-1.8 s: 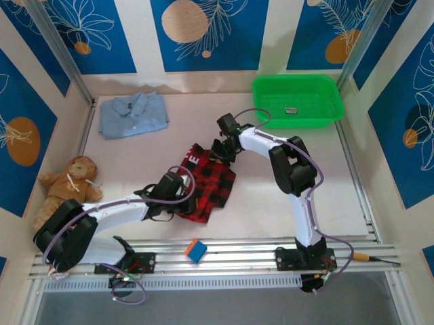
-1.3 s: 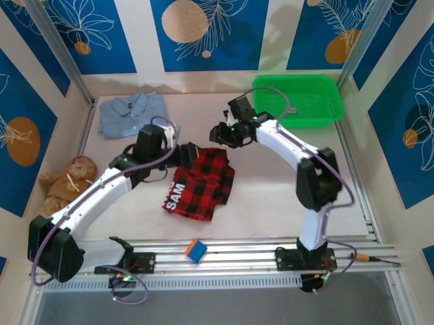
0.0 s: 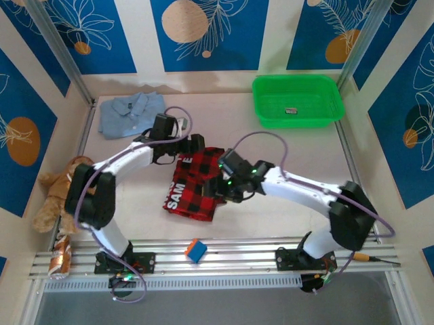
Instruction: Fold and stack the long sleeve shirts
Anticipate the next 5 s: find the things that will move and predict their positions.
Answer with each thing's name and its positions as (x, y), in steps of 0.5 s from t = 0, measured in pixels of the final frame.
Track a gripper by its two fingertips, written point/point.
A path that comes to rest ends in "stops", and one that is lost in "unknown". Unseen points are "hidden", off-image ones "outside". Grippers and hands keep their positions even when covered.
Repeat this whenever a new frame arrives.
red and black plaid shirt: (199, 183) (199, 183) (198, 183) (197, 183) (196, 183) (213, 178) (247, 160) (259, 148) (248, 158) (237, 167) (227, 168)
robot's left gripper: (186, 148)/(203, 144) (180, 160)/(198, 158) (181, 174)/(199, 171) (182, 175)/(200, 172) (182, 175)/(200, 172) (182, 166)/(200, 163) (151, 130)/(172, 128) (145, 155)/(167, 153) (145, 164)/(166, 162) (163, 173)/(182, 168) (203, 179)/(208, 177)
robot's right gripper: (207, 194)/(224, 197) (234, 184)/(249, 190) (226, 179)/(240, 186) (222, 180)/(237, 186) (204, 181)/(218, 184) (221, 174)/(222, 175) (276, 145)/(277, 145) (231, 170)/(231, 169) (209, 191)/(219, 181) (223, 165)/(238, 163) (258, 174)/(260, 174)

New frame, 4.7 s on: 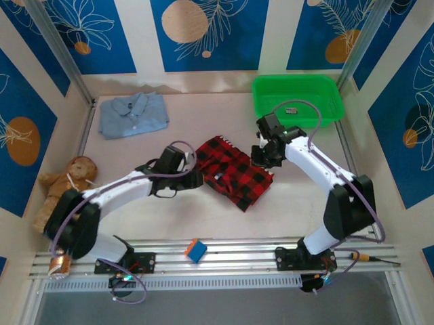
red and black plaid shirt: (233, 171) (224, 166) (201, 164) (189, 164) (189, 165) (189, 165) (190, 165) (193, 164) (195, 162) (190, 161) (184, 155)
robot's left gripper: (190, 182)/(201, 180) (203, 168)/(208, 167) (180, 139)/(190, 135) (141, 130)/(161, 123) (153, 200)/(167, 186) (159, 195)/(171, 180) (160, 194)/(173, 180) (161, 191)/(176, 179) (173, 171)/(181, 167) (168, 163)/(170, 163) (163, 147)/(164, 148)
robot's right gripper: (254, 164)/(258, 164) (251, 181)/(252, 182) (177, 186)/(181, 188) (175, 178)/(187, 185) (202, 172)/(219, 171) (217, 153)/(230, 152) (214, 154)/(224, 150) (217, 164)/(226, 162) (216, 170)/(225, 169) (215, 175)/(228, 174) (220, 162)/(238, 161)

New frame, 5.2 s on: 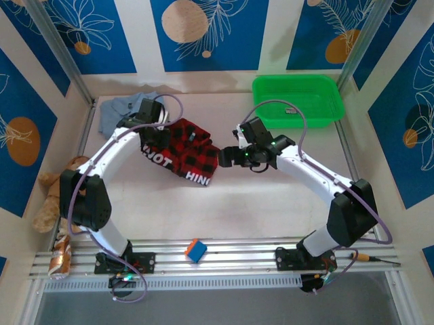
red and black plaid shirt: (182, 152) (168, 129) (155, 107) (146, 99) (140, 97) (133, 108) (127, 117) stops
robot's left gripper: (163, 140)/(164, 140) (163, 114)/(165, 114) (151, 96)/(152, 96) (150, 79)/(151, 79) (133, 87)/(135, 87) (96, 111)/(113, 104) (65, 86)/(90, 77) (103, 151)/(129, 146) (115, 168)/(139, 164) (128, 155)/(151, 156) (128, 155)/(151, 156)
robot's right gripper: (222, 161)/(240, 160) (226, 163)/(244, 162) (226, 165)/(244, 164) (226, 167)/(245, 166) (227, 166)/(245, 166) (226, 171)/(245, 170) (241, 164)/(261, 162) (276, 158)/(299, 164) (282, 164)/(305, 167) (280, 149)/(303, 151) (279, 150)/(301, 151)

